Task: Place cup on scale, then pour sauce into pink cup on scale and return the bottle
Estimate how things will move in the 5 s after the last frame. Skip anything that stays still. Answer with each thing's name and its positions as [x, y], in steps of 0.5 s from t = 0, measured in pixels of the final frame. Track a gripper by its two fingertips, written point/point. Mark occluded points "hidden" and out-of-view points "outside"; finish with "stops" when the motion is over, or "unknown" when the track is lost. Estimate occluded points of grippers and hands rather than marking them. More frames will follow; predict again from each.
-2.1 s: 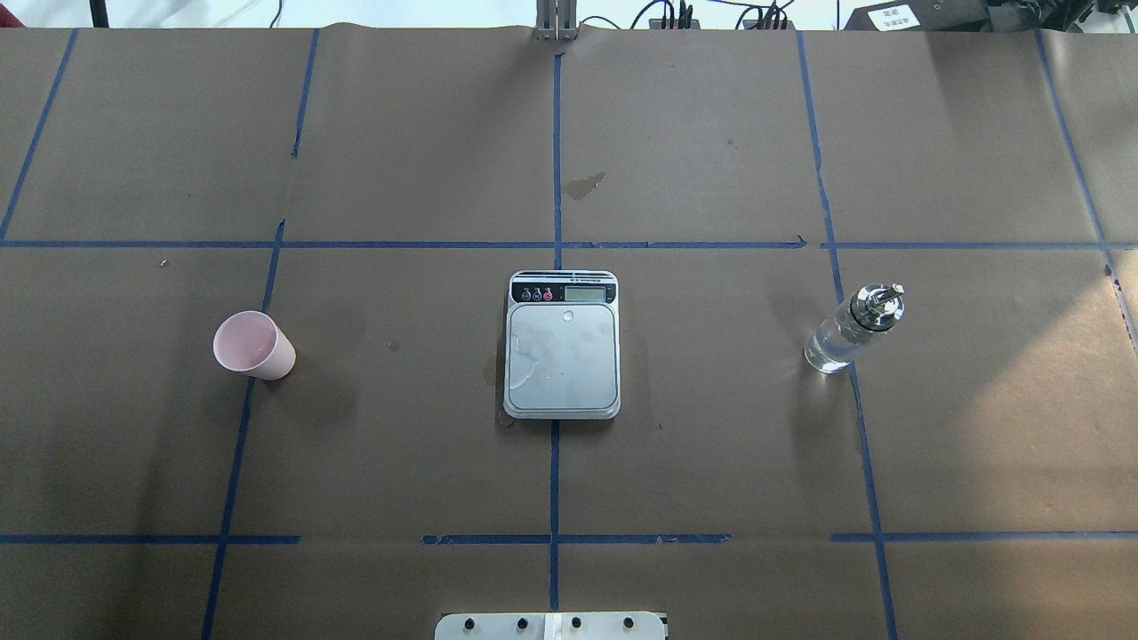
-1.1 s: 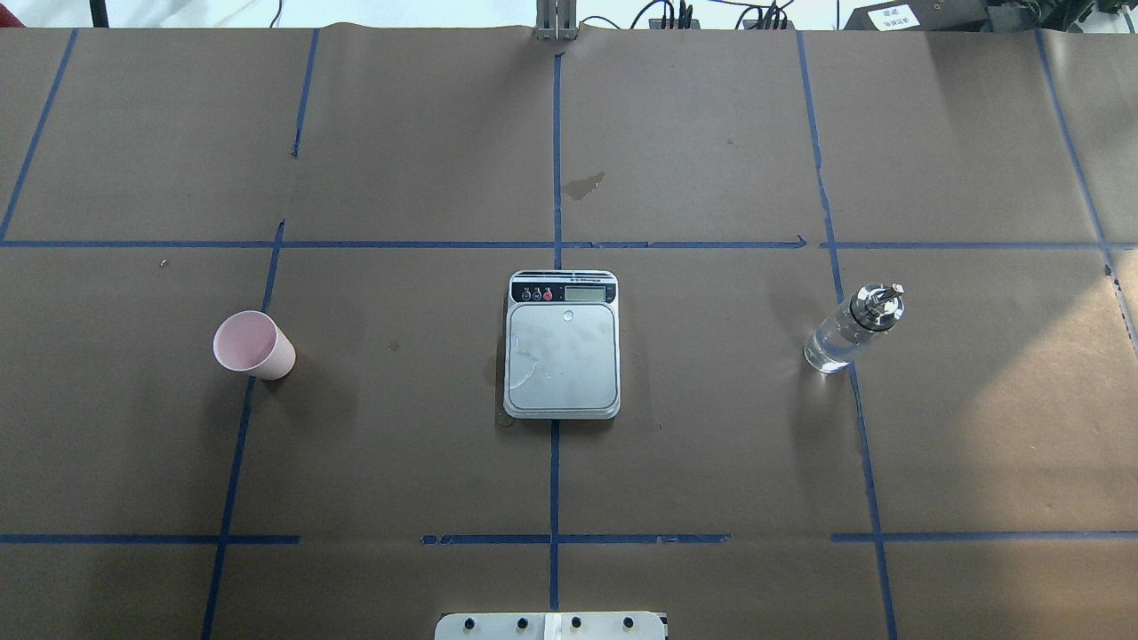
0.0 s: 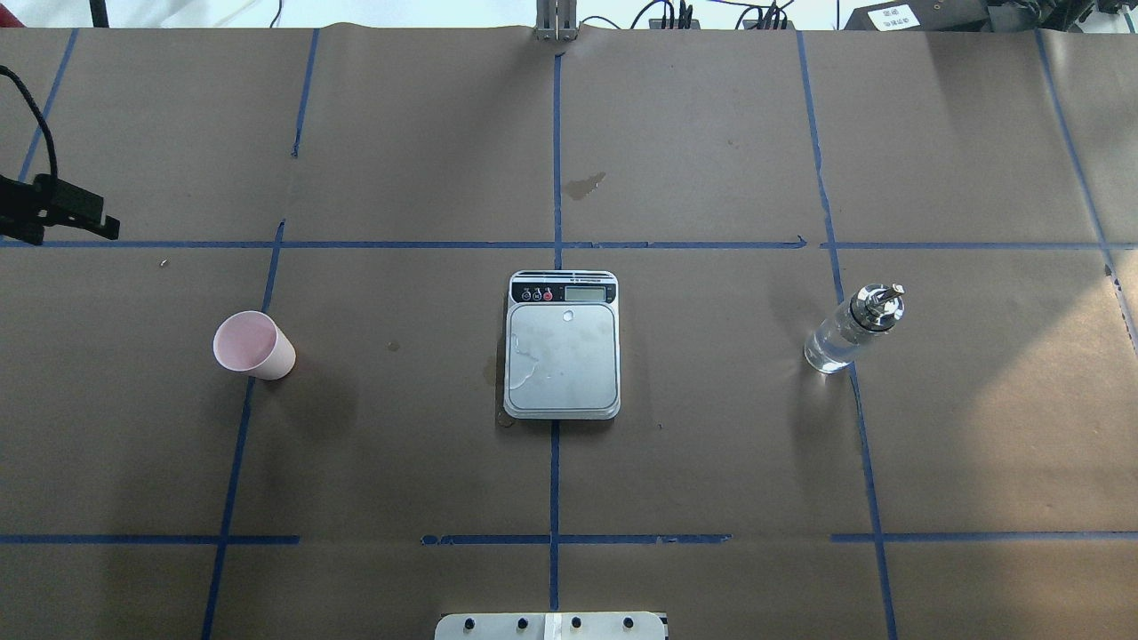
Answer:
pink cup: [254, 345] [254, 345] [254, 345] [254, 345] [269, 330] [312, 275] [474, 289] [557, 333] [569, 341] stops
robot's left gripper: [46, 238]/[116, 234] [159, 324]/[230, 309] [180, 353]/[249, 339] [198, 368]/[257, 358] [227, 352]/[230, 352] [274, 290]/[277, 289] [471, 318]/[473, 317] [536, 353]/[539, 352] [543, 356]/[545, 354] [523, 364]/[559, 344] [471, 304]/[548, 268]

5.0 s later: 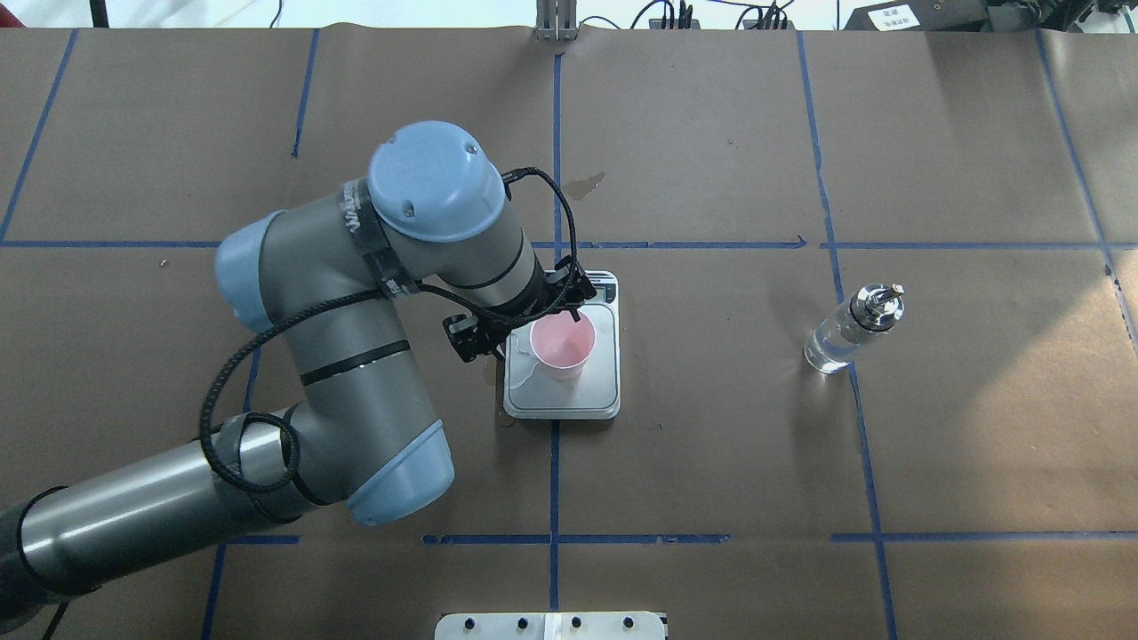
clear glass bottle with metal spout: [852, 329] [852, 329] [852, 329] [852, 329] [852, 329] [852, 329] [852, 329] [850, 323] [836, 301] [798, 257] [760, 214]
robot's left gripper: [475, 310]/[551, 274] [399, 214]/[481, 181] [238, 126]/[331, 109] [14, 46]/[117, 59] outside/[59, 74] outside/[57, 76] outside/[56, 75] outside/[52, 71] outside/[48, 68] outside/[43, 72] outside
robot's right gripper: outside [1121, 242]/outside [964, 312]/[1047, 332] [876, 382]/[959, 392] [833, 374]/[907, 370] [813, 366]/[883, 353] [817, 343]/[887, 331] [810, 326]/[879, 316] [808, 311]/[857, 303] [803, 269]/[853, 257] [729, 206]/[783, 187]

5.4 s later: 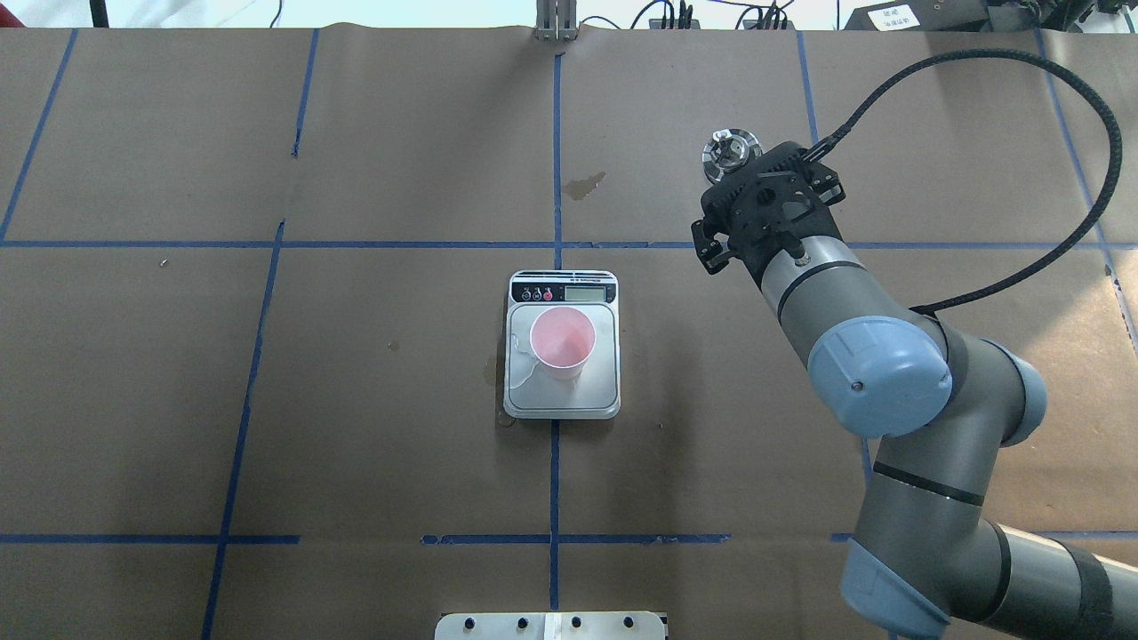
clear glass bottle with metal spout: [729, 180] [718, 208] [708, 236] [699, 256] [701, 239] [701, 233] [707, 237] [707, 243] [690, 255] [664, 264] [680, 254]
robot's right gripper: [713, 189]/[766, 158] [717, 221]/[761, 185] [699, 252]/[731, 218] [700, 246]/[713, 211] [711, 227]/[705, 193] [713, 218]/[701, 184] [713, 220]/[707, 186] [711, 233]/[716, 199] [687, 250]/[706, 215] [658, 260]/[700, 229] [647, 257]/[703, 241]

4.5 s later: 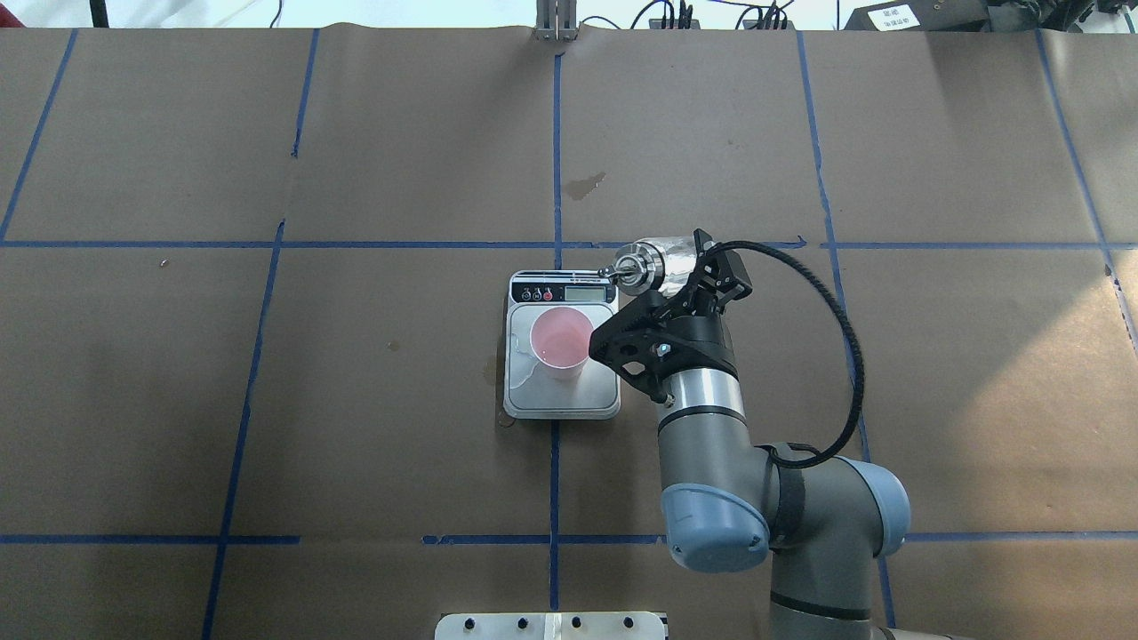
clear glass bottle with metal spout: [662, 265] [682, 252] [767, 246] [846, 259] [872, 276] [874, 288] [874, 297] [872, 302] stops
robot's right gripper: [655, 260]/[700, 230] [648, 257]/[704, 243] [726, 247]/[780, 247] [815, 258]/[866, 261] [835, 269]/[884, 274] [835, 286]/[883, 292] [838, 294]/[886, 299] [841, 295]/[891, 300] [830, 300]/[898, 308] [844, 361]/[913, 367] [860, 422]/[939, 432]

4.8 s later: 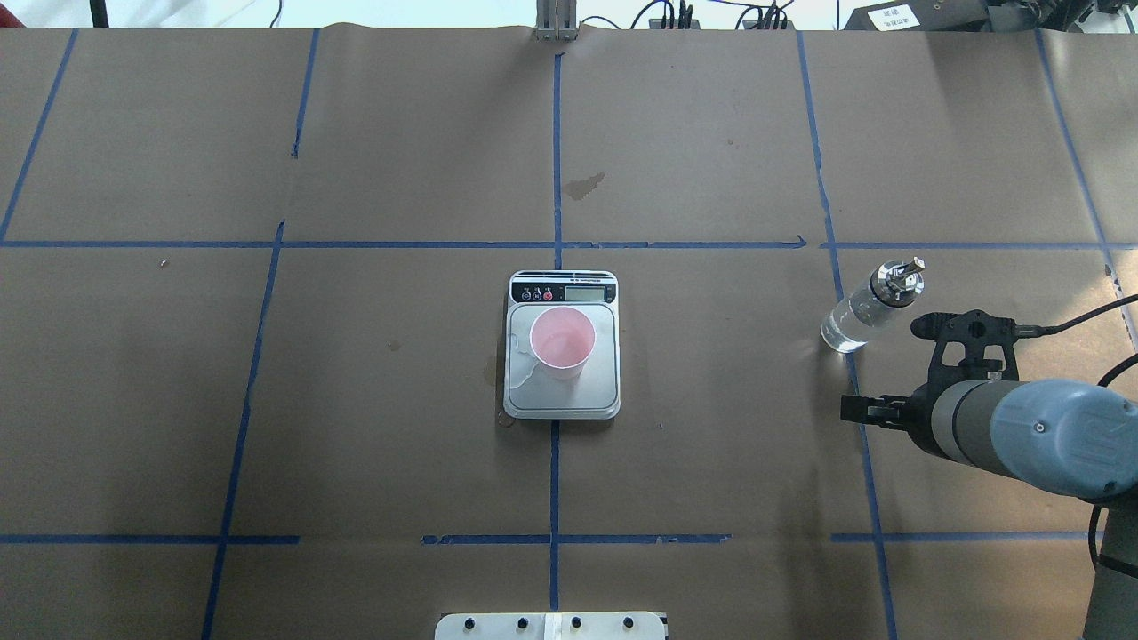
robot's right gripper: [854, 405]/[930, 413] [895, 416]/[978, 436] [1015, 324]/[1092, 344] outside outside outside outside outside outside outside outside

